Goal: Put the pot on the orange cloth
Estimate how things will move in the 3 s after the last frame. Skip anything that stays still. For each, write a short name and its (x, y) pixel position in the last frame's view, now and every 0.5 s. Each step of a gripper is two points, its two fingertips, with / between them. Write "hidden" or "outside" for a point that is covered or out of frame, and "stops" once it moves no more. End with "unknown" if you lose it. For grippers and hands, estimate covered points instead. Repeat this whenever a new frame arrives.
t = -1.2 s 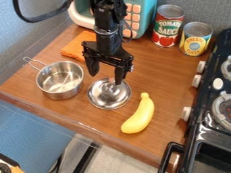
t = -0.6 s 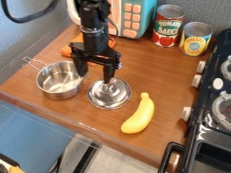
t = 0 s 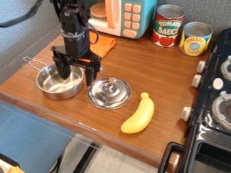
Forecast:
steel pot with wire handle: (60, 80) (60, 80) (59, 79) (68, 60) (76, 50) (82, 46) (86, 43)
black robot gripper: (65, 79)/(89, 86) (65, 89)/(85, 95) (73, 88)/(80, 91) (83, 69)/(89, 72) (90, 59)/(95, 63) (95, 55)/(100, 58) (98, 53)/(102, 56)

